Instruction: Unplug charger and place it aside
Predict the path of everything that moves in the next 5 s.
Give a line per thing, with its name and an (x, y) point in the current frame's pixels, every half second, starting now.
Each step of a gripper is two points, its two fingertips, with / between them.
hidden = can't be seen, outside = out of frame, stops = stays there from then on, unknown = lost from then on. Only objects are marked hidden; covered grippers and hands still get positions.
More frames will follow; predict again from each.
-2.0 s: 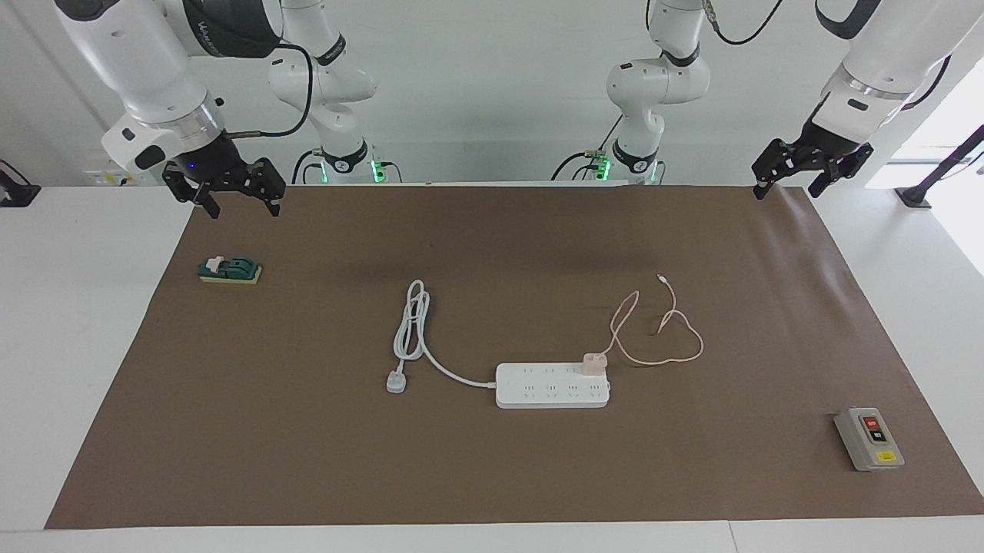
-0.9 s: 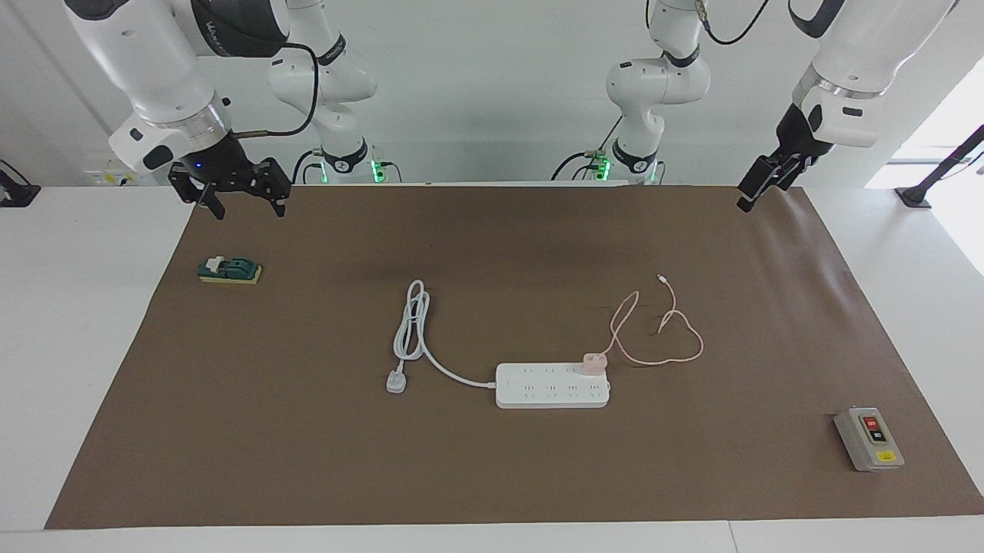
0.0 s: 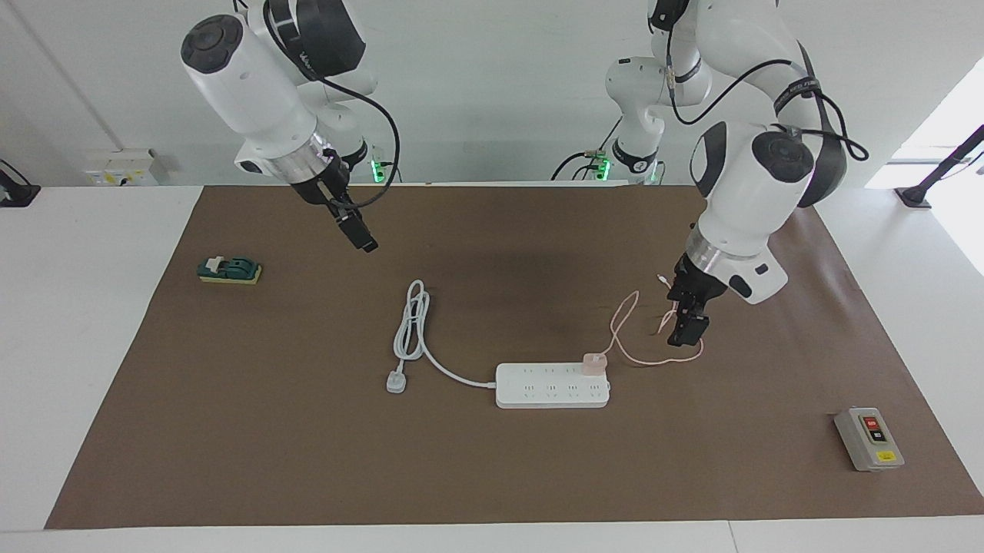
robot's left gripper: (677, 342)/(675, 301) (644, 380)/(640, 338) (631, 383)/(623, 341) (633, 383)/(623, 341) (632, 383)/(622, 341) (619, 380)/(612, 339) (599, 381)/(594, 341) (598, 384)/(592, 344) (599, 383)/(593, 346) (598, 380)/(593, 351) (596, 373)/(594, 360)
robot's right gripper: (353, 213)/(371, 247) (415, 244)/(425, 281) (436, 268)/(443, 305) (452, 301)/(458, 340) (447, 314)/(454, 355) (456, 312)/(464, 352) (466, 324)/(474, 364) (494, 313)/(511, 347) (509, 330)/(527, 366) (506, 362)/(520, 401) (521, 358)/(533, 399)

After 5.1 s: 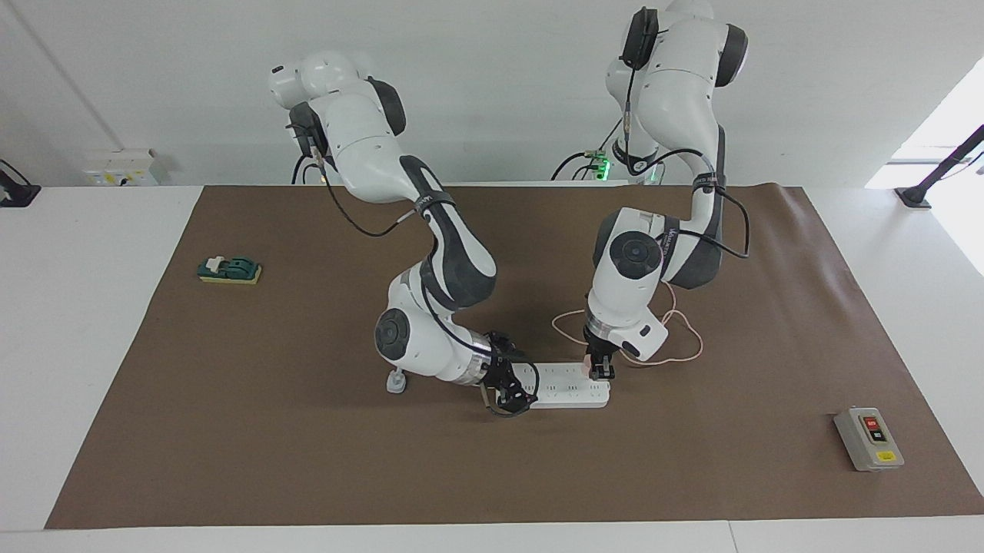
pink charger with cable: (593, 363) (593, 363) (593, 363) (593, 363) (593, 363) (593, 363) (593, 363) (593, 363) (595, 360) (600, 345) (623, 322)
robot's left gripper: (596, 373)/(594, 360) (596, 373)/(594, 360) (595, 371)/(593, 359) (595, 371)/(593, 358) (595, 371)/(593, 358) (595, 371)/(593, 358) (595, 370)/(594, 360) (595, 369)/(594, 362) (595, 367)/(595, 367) (606, 342)/(606, 342) (615, 328)/(615, 327)

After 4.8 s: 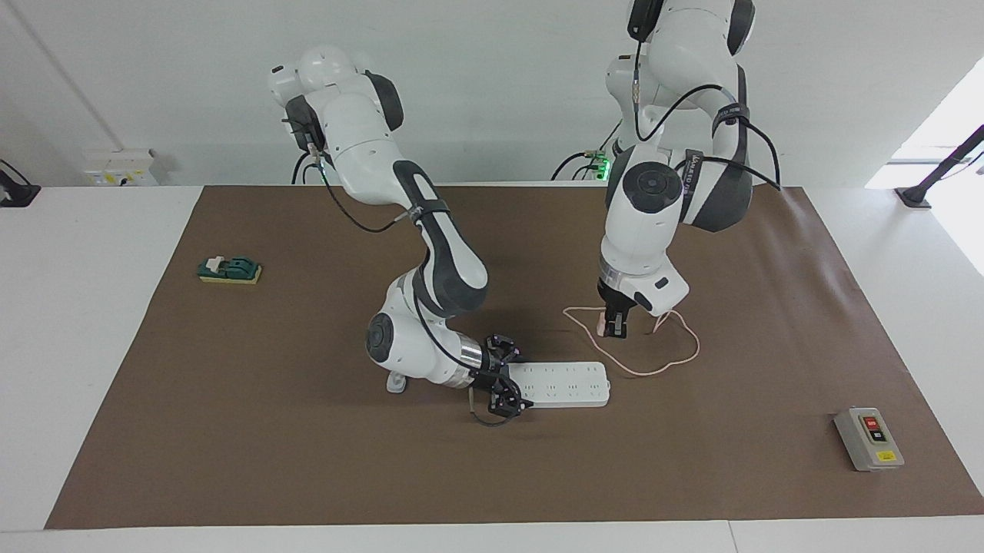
pink charger with cable: (607, 324) (648, 318) (724, 293) (704, 321) (720, 330) stops
robot's left gripper: (612, 329)/(612, 328) (632, 320)/(632, 320) (726, 290)/(726, 289) (720, 298)/(726, 299) (711, 300)/(753, 304) (763, 269)/(809, 268) (812, 224)/(858, 216) (805, 192)/(848, 181) (771, 182)/(819, 174) (763, 180)/(812, 176) (750, 198)/(800, 196)
robot's right gripper: (525, 364)/(530, 403) (512, 352)/(522, 393) (419, 310)/(437, 350) (322, 276)/(357, 303) (287, 274)/(337, 284) (263, 216)/(319, 219) (240, 181)/(299, 184) (239, 190)/(296, 194) (220, 215)/(275, 217) (206, 217)/(260, 217) (208, 213)/(264, 213)

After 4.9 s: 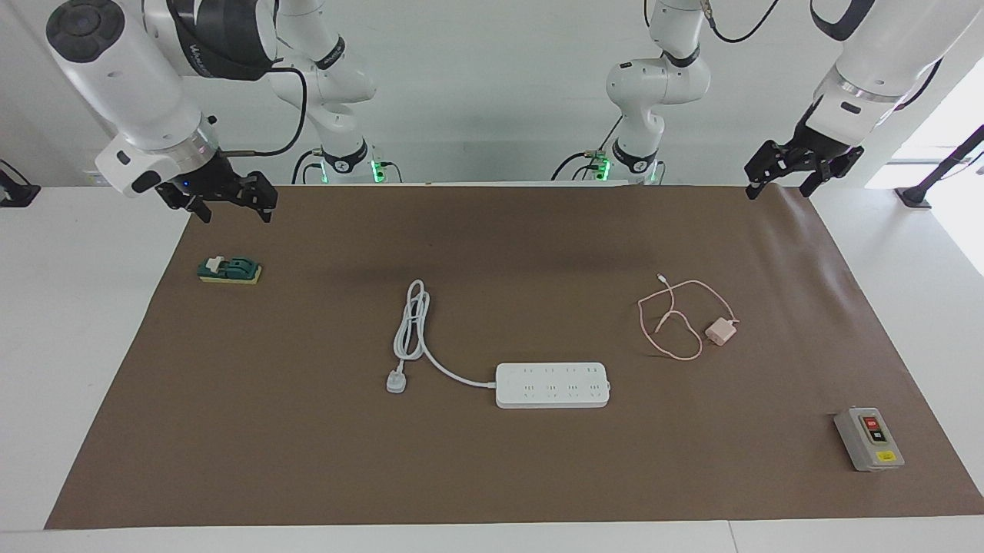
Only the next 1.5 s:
robot's left gripper: (753, 195)/(803, 192) (738, 211)/(788, 209) stops
robot's right gripper: (210, 216)/(266, 216) (200, 195)/(258, 195) stops

